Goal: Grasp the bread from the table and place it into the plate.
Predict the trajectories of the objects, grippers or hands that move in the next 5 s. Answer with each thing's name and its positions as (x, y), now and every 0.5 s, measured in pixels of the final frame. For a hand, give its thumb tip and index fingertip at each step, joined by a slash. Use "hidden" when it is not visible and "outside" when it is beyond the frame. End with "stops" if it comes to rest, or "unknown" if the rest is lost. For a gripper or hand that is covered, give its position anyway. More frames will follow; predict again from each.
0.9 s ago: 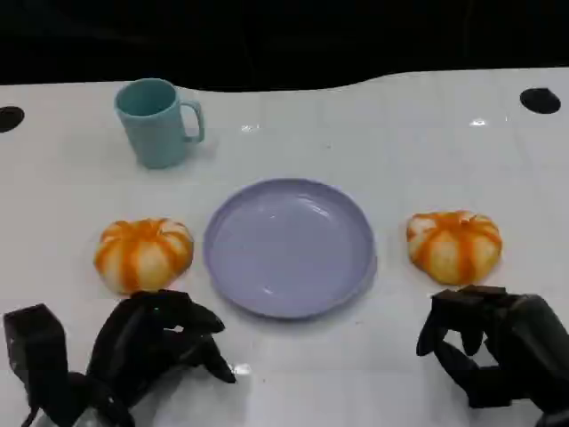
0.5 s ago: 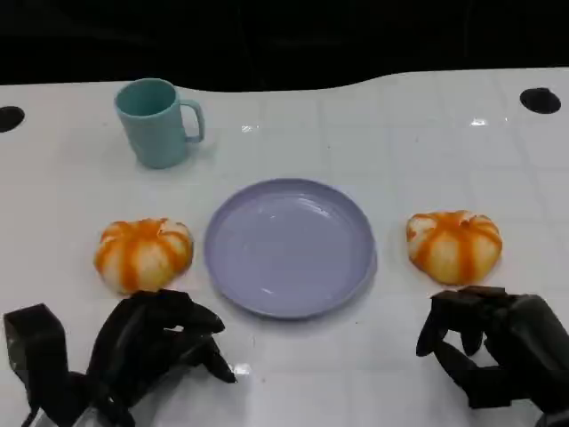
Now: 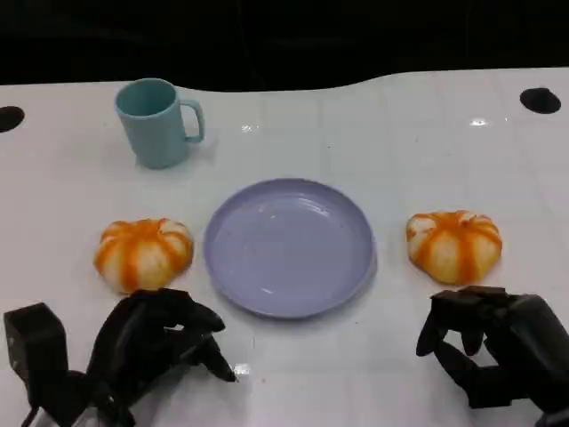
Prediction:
orange-striped bread bun: (454, 247) (454, 247) (454, 247) (454, 247) (454, 247) (454, 247) (452, 244) (447, 223) (438, 196) (389, 205) (341, 214)
left robot hand: (233, 380)/(222, 327) (232, 380)/(222, 327) (231, 379)/(221, 327) (231, 379)/(220, 326) (231, 380)/(221, 327) (233, 387)/(223, 333) (236, 393)/(226, 340) stops
right robot hand: (437, 345)/(421, 353) (445, 325)/(426, 316) (455, 296)/(433, 254) (461, 299)/(436, 221) (457, 293)/(426, 197) (449, 293)/(419, 208) (442, 278)/(415, 218) (431, 258)/(412, 211) (416, 239)/(407, 197) (373, 247)/(356, 204) (330, 255)/(306, 212)

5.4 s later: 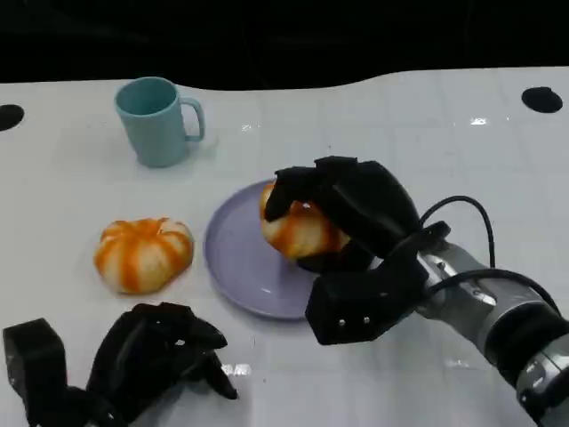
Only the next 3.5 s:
orange-striped bread bun: (305, 221) (279, 248) (261, 265) stops
right robot hand: (299, 262)/(269, 217) (294, 263)/(259, 196) (304, 265)/(270, 184) (341, 280)/(308, 204) (388, 305)/(359, 273) (429, 344)/(406, 359) (434, 362)/(414, 376) (433, 355)/(412, 366)

